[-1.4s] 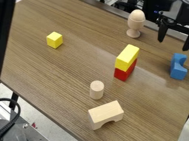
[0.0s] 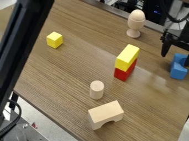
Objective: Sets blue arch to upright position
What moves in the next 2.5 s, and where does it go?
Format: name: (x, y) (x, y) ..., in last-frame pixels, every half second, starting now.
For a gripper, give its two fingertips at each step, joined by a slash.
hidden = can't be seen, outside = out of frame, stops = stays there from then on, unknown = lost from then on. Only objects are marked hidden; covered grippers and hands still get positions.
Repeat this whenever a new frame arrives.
blue arch block: (178, 67) (175, 66) (177, 62) hidden (175, 68) (175, 68)
black robot gripper: (163, 57)/(186, 66) (167, 61)/(179, 65) (172, 57)/(181, 63) (171, 62)/(181, 67) (168, 62)/(184, 69) (166, 53)/(186, 62)

